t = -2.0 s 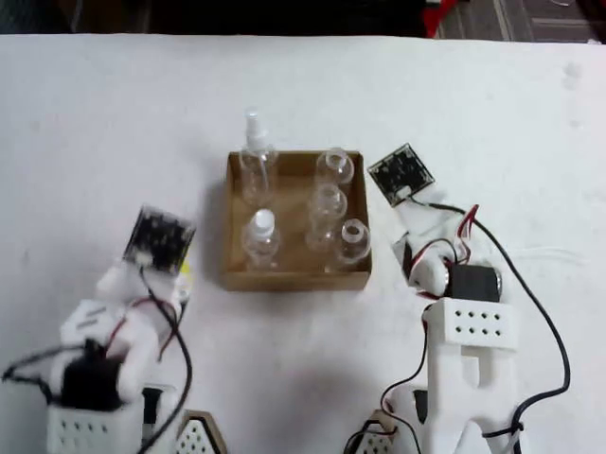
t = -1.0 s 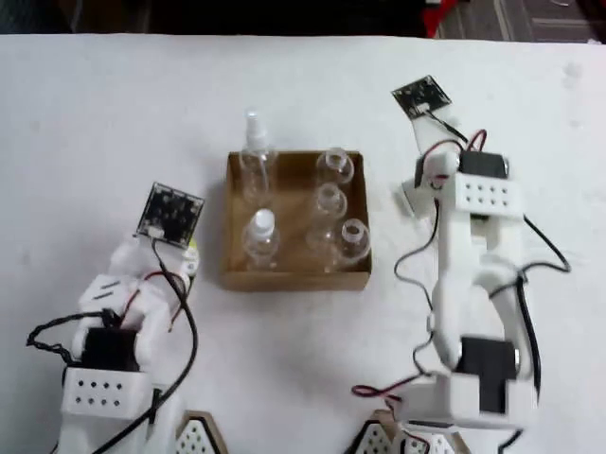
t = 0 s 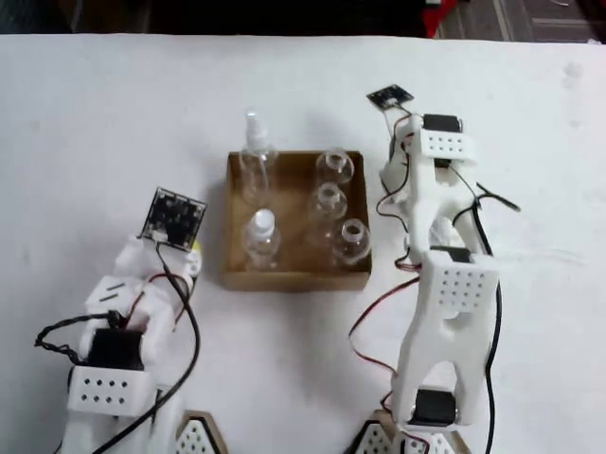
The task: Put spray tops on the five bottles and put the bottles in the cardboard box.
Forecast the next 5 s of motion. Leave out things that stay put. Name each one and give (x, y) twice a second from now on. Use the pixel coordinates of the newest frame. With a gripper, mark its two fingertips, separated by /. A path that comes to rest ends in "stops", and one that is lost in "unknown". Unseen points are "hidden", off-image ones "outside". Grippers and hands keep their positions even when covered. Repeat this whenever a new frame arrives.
white spray top with tube: hidden hidden hidden (427, 125) (382, 87) (347, 55) (338, 73) (334, 85) (337, 103) (342, 126) (338, 140)
right gripper: (399, 200)/(414, 194) (403, 173)/(417, 168) (426, 106)/(441, 103) (420, 72)/(441, 71) (365, 63)/(394, 63) (333, 31)/(359, 27) (321, 47)/(348, 44) (318, 59)/(343, 56) (321, 80)/(345, 78) (328, 107)/(351, 104) (325, 119)/(349, 116)

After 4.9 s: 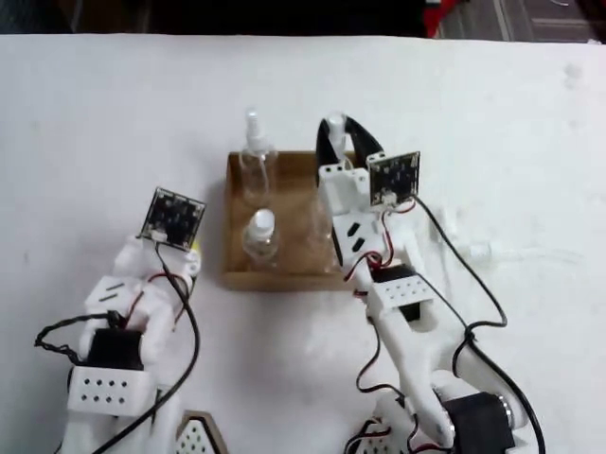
white spray top with tube: (337, 138) (344, 149) (344, 149) (344, 149) (341, 145) hidden hidden (340, 152) stops
right gripper: (324, 118)/(346, 115) (328, 124)/(363, 117) (329, 129)/(363, 121) (329, 123)/(364, 123) (325, 123)/(351, 125) (334, 121)/(349, 123) (330, 124)/(342, 125) (327, 127)/(337, 127) stops

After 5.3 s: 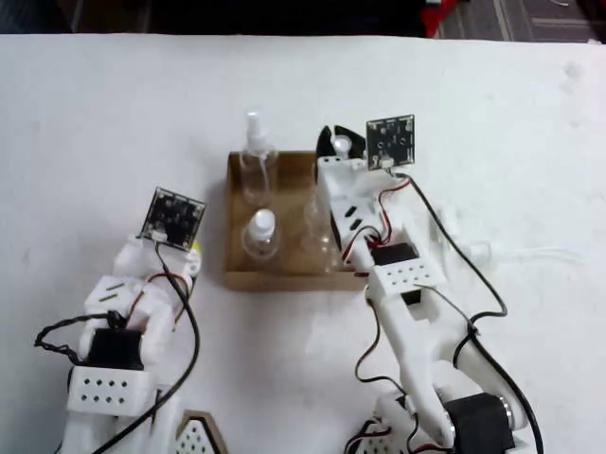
white spray top with tube: (341, 155) (332, 149) (329, 149) (324, 150) (316, 151) stops
clear plastic bottle: (331, 183) (325, 182) (321, 182) (318, 184) (312, 185) stops
right gripper: (326, 126)/(336, 126) (318, 120)/(329, 120) (314, 122)/(324, 121) (310, 126)/(320, 126) (301, 129)/(312, 127) (302, 129)/(338, 121) (316, 113)/(356, 107) (392, 145)/(433, 143) (453, 254)/(484, 259) (463, 290)/(491, 298) (465, 295)/(489, 303)

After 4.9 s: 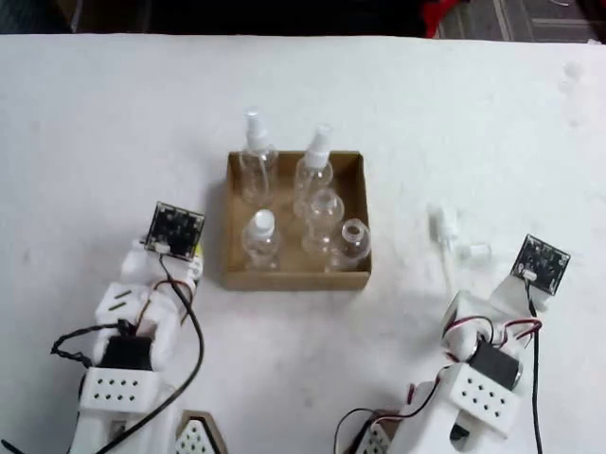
left gripper: (199, 241)/(184, 236) (189, 238)/(173, 235) (171, 228)/(153, 227) (167, 230)/(149, 229) (165, 229)/(138, 230) (165, 229)/(127, 231) (165, 228)/(116, 233) (162, 228)/(123, 232) (167, 236)/(150, 233) (178, 241)/(167, 237) (179, 242)/(169, 238)
right gripper: (466, 295)/(492, 305) (460, 296)/(475, 299) (459, 291)/(474, 292) (466, 291)/(483, 291) (482, 294)/(500, 295) (499, 298)/(519, 300) (517, 303)/(538, 305) (478, 299)/(493, 299) (451, 287)/(466, 286) (453, 248)/(475, 244) (445, 210)/(471, 206)

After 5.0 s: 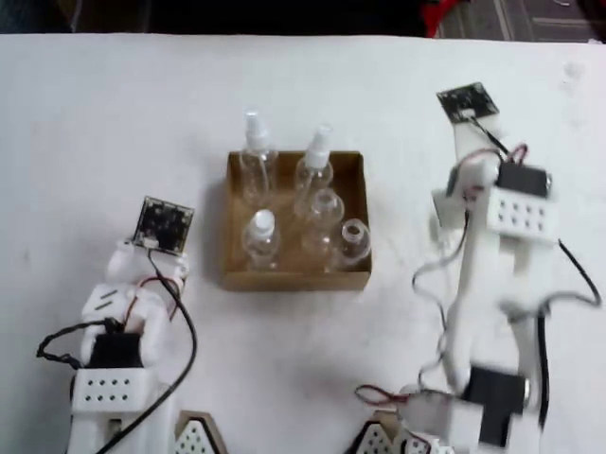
white spray top with tube: (445, 236) (445, 236) hidden hidden hidden hidden (325, 86) (314, 105) (315, 116) (317, 127) (313, 152)
clear plastic bottle: (322, 220) (322, 220) (322, 220) (322, 220) (322, 220) (322, 220) (322, 220) (320, 221) (311, 223) (302, 225) (303, 229)
right gripper: (445, 210)/(471, 206) (431, 218)/(456, 215) (433, 217)/(456, 213) (439, 196)/(459, 193) (445, 176)/(462, 172) (372, 105)/(394, 95) (306, 64)/(331, 52) (297, 90)/(319, 79) (299, 100)/(321, 91) (301, 111)/(322, 102) (298, 136)/(318, 128)

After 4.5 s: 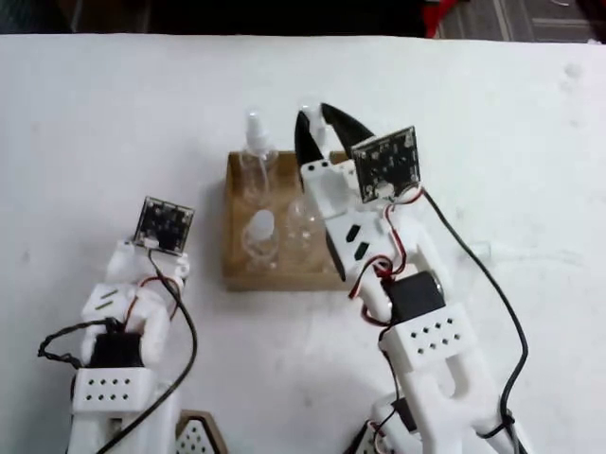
white spray top with tube: (317, 127) (313, 152) (309, 177) (308, 183) (308, 184) (312, 194) (315, 204) (315, 204) (300, 214) (300, 214) (299, 204)
clear plastic bottle: (302, 225) (303, 229) (305, 233) (302, 235) (299, 236) (300, 236) (301, 236) (301, 236) (292, 239) stops
right gripper: (301, 111)/(322, 102) (298, 136)/(318, 128) (294, 161)/(314, 154) (293, 168)/(313, 160) (293, 170)/(312, 162) (296, 177)/(318, 168) (299, 184)/(324, 174) (299, 184)/(312, 181) (279, 189)/(287, 184) (280, 189)/(287, 184) (280, 184)/(288, 179)

